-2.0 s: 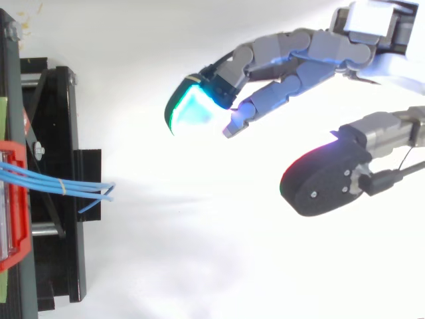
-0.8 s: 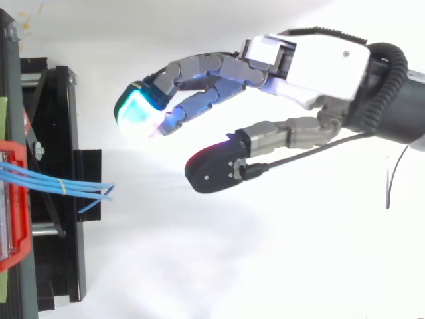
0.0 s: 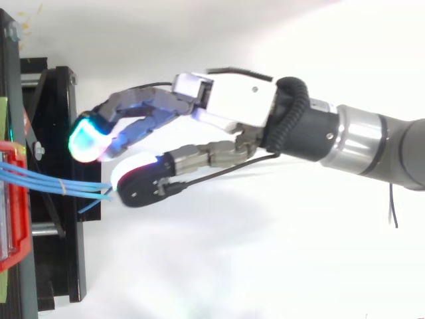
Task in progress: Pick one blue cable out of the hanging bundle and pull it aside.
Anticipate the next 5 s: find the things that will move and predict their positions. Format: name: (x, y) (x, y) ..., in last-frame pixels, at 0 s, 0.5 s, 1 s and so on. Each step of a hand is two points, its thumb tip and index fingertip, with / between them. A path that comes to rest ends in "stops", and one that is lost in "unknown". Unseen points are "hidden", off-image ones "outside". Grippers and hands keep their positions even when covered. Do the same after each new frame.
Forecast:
blue cable: (58, 180) (58, 187) (59, 188) (61, 188) (63, 185) (64, 180) (66, 177) (69, 178) (72, 178) (75, 177) (77, 177)
blue cable: (58, 185) (57, 192) (58, 193) (59, 193) (61, 191) (62, 186) (64, 183) (66, 183) (69, 183) (71, 183) (73, 183)
blue cable: (56, 191) (57, 196) (57, 197) (58, 197) (59, 196) (59, 191) (60, 188) (62, 189) stops
robot hand with glowing fingertips: (116, 184)/(83, 155) (77, 236)/(46, 200) (71, 247)/(43, 212) (74, 246)/(50, 218) (73, 236)/(56, 218) (71, 223)/(53, 210) (73, 216)/(54, 203) (94, 231)/(63, 205) (93, 224)/(71, 206) (92, 218)/(79, 207) (95, 217)/(86, 208)

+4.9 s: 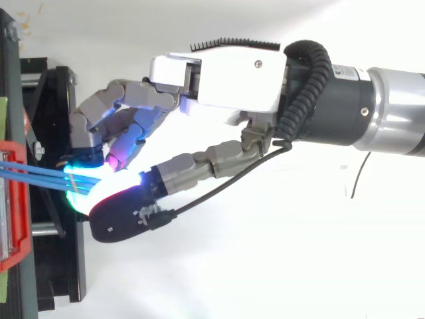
blue cable: (77, 177) (79, 178) (80, 177) (81, 173) (84, 161) (87, 151) (93, 149) (88, 151) (89, 150) (93, 147) (93, 148)
blue cable: (73, 183) (75, 184) (76, 182) (77, 179) (80, 167) (83, 156) (88, 154) (84, 156) (84, 162) (86, 159) (86, 159)
blue cable: (65, 187) (65, 192) (64, 193) (64, 192) (58, 192) (53, 193) stops
robot hand with glowing fingertips: (91, 213)/(85, 207) (113, 234)/(92, 209) (99, 221)/(94, 208) (97, 218)/(96, 204) (101, 208)/(101, 194) (102, 193)/(105, 183) (92, 169)/(104, 179) (99, 183)/(106, 178) (112, 196)/(106, 175) (114, 198)/(106, 173) (98, 174)/(105, 171)

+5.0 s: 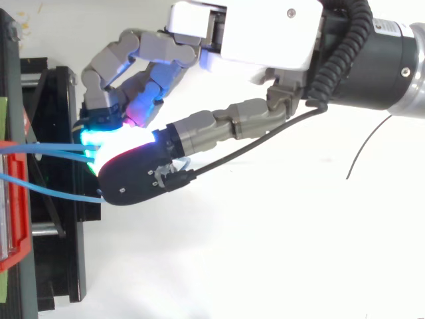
blue cable: (93, 148) (92, 154) (92, 151) (93, 149) (93, 149) (93, 150) (93, 148) (93, 150) (95, 155) stops
blue cable: (86, 159) (85, 161) (84, 163) (84, 165) (84, 164) (84, 165) (83, 166) (80, 160) (75, 158) stops
robot hand with glowing fingertips: (98, 174)/(105, 171) (106, 186)/(103, 171) (102, 180)/(101, 170) (98, 173)/(100, 169) (98, 171)/(100, 169) (105, 183)/(100, 169) (104, 180)/(104, 167) (107, 179)/(111, 171) (128, 181)/(129, 180) (140, 182)/(139, 184) (140, 181)/(138, 183)

